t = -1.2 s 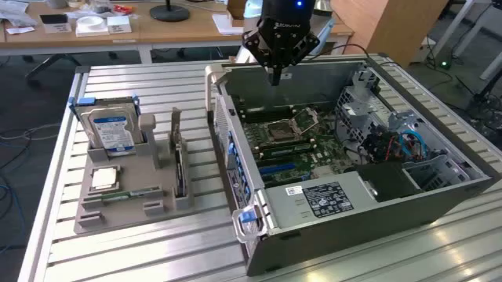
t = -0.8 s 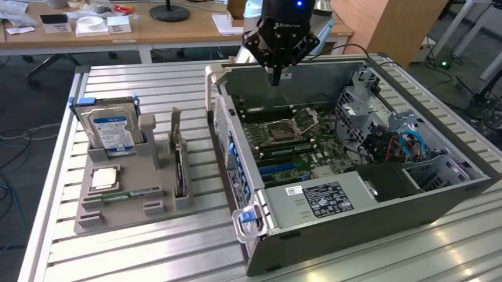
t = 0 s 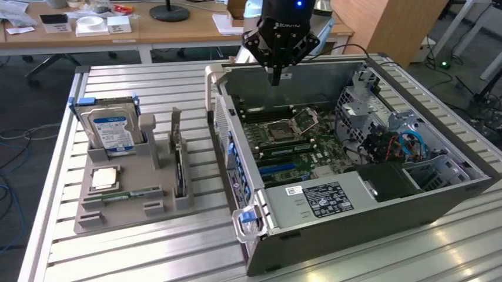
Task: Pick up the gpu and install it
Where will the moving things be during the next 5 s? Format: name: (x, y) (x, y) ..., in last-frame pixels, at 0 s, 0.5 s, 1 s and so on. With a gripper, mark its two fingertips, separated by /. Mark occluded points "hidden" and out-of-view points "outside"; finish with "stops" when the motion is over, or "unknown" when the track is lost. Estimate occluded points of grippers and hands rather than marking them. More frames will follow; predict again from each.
gripper: (273, 83)/(272, 83) (271, 83)/(270, 83) (266, 84)/(265, 84) (260, 84)/(259, 84) (253, 84)/(253, 84) (247, 85)/(247, 85) (240, 85)/(240, 85) (233, 85)/(233, 85) (227, 86)/(227, 86) (221, 86)/(220, 86) (214, 86)/(213, 86)

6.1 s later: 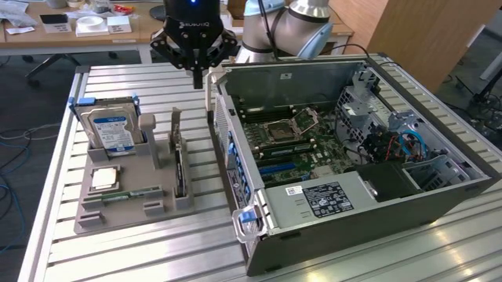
gripper: (198, 87)/(198, 87) (191, 87)/(190, 87) (183, 87)/(182, 87) (175, 87)/(174, 87) (168, 87)/(167, 87) (161, 88)/(160, 88) (155, 88)/(154, 88) (155, 88)/(154, 88) (158, 88)/(158, 88) (158, 90)/(158, 90) (159, 95)/(158, 95)

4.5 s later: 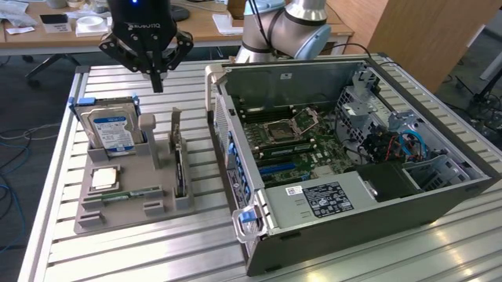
gripper: (158, 90)/(158, 90) (159, 95)/(158, 95) (159, 101)/(159, 101) (160, 104)/(159, 104) (160, 106)/(159, 106) (159, 108)/(159, 108) (159, 108)/(159, 108) (159, 108)/(159, 108) (159, 108)/(159, 108) (164, 108)/(154, 108) (170, 107)/(148, 108)

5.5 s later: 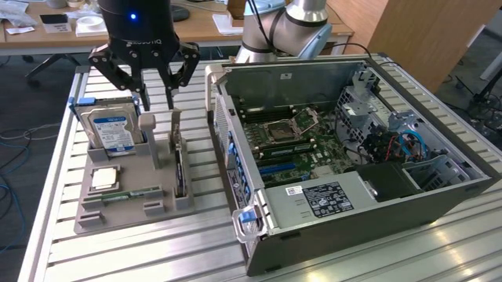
gripper: (170, 107)/(148, 108) (170, 111)/(149, 112) (171, 115)/(150, 116) (171, 119)/(151, 121) (172, 123)/(152, 125) (172, 124)/(152, 126) (172, 124)/(152, 126) (174, 124)/(150, 126) (175, 125)/(150, 127) (175, 128)/(151, 130) (175, 130)/(151, 132)

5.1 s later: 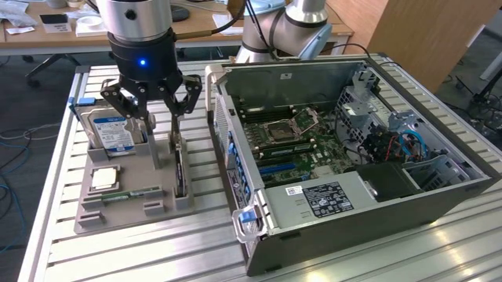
gripper: (175, 130)/(151, 132) (175, 130)/(152, 132) (176, 132)/(152, 134) (176, 134)/(152, 136) (176, 134)/(152, 136) (177, 135)/(153, 137) (177, 136)/(154, 138) (178, 139)/(155, 141) stops

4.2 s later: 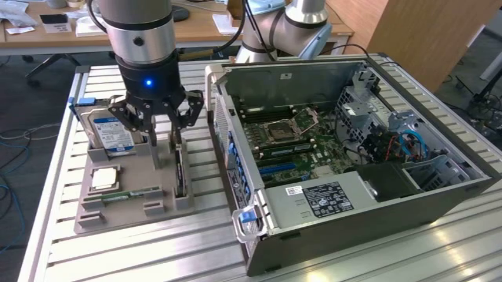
gripper: (178, 141)/(155, 143) (178, 141)/(156, 143) (181, 141)/(158, 143) (181, 141)/(159, 143) (181, 143)/(159, 145) (181, 144)/(159, 146) (182, 145)/(159, 147) (182, 147)/(160, 149) (184, 148)/(162, 150) (186, 149)/(165, 151) (187, 151)/(166, 153)

